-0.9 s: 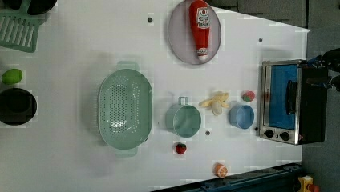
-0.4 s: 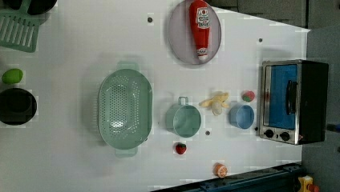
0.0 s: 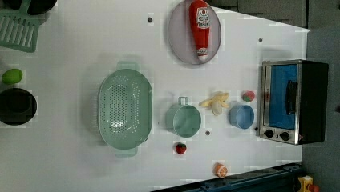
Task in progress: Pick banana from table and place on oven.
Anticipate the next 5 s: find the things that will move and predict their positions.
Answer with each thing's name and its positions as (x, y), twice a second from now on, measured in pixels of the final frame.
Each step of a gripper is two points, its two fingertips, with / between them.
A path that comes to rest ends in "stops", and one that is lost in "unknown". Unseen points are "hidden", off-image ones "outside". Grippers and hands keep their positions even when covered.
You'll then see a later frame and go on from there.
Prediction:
peeled toy banana: (216, 102) (216, 102) (216, 102) (216, 101) (216, 99) (217, 98) (255, 93) (299, 88) (328, 88) (328, 96) (335, 96)
black robot gripper: (335, 109)/(338, 133) (257, 99)/(272, 121) (237, 95)/(250, 112) (226, 96)/(238, 109) (219, 98)/(229, 108) (211, 100)/(219, 106) (248, 95)/(255, 100) (291, 88)/(297, 92) (320, 87)/(325, 90) (320, 95)/(325, 99) (329, 95)/(334, 99)

